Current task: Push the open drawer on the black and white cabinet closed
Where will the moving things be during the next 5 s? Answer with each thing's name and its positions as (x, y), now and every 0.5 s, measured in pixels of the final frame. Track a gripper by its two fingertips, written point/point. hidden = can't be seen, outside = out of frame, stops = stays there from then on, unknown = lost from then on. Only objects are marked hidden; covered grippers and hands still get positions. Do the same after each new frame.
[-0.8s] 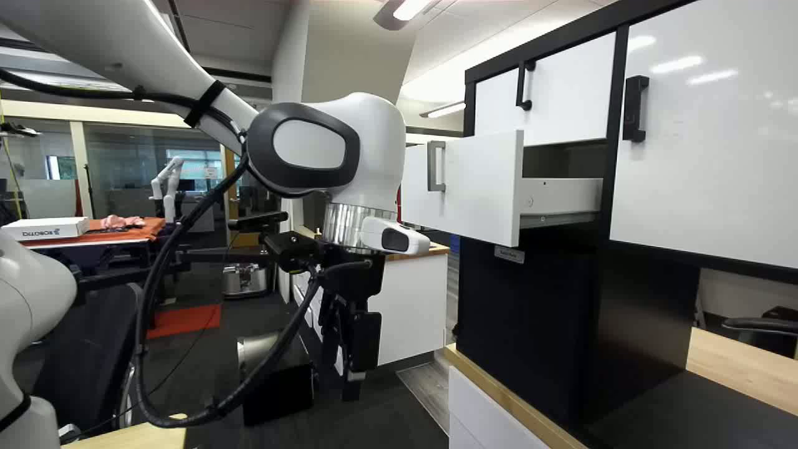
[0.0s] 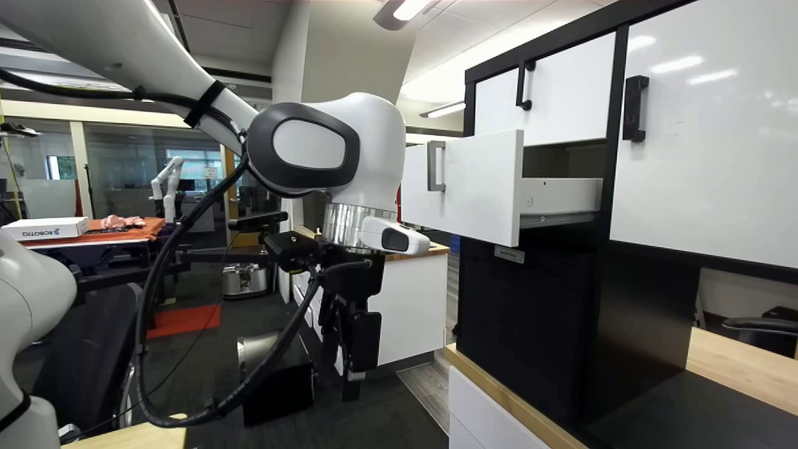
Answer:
gripper: (350, 397)/(329, 365) (357, 383)/(334, 354) (378, 332)/(353, 314) (390, 270)/(370, 261) (396, 226)/(378, 222) (416, 202)/(395, 201) (432, 197)/(410, 196) (442, 180)/(418, 182) (445, 174)/(428, 176) (439, 177)/(435, 178) (440, 177)/(436, 178)

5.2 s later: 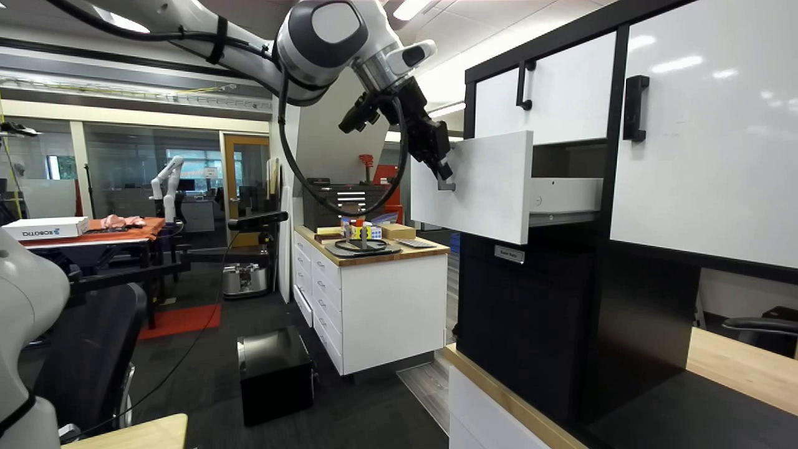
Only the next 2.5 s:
white drawer with gray handle: (494, 188) (514, 188) (531, 187) (540, 187) stops
gripper: (448, 177)/(444, 177) (480, 177)/(475, 177) (509, 177)/(504, 178) (521, 179)/(515, 180) (511, 181)/(491, 184) (489, 185)/(461, 189)

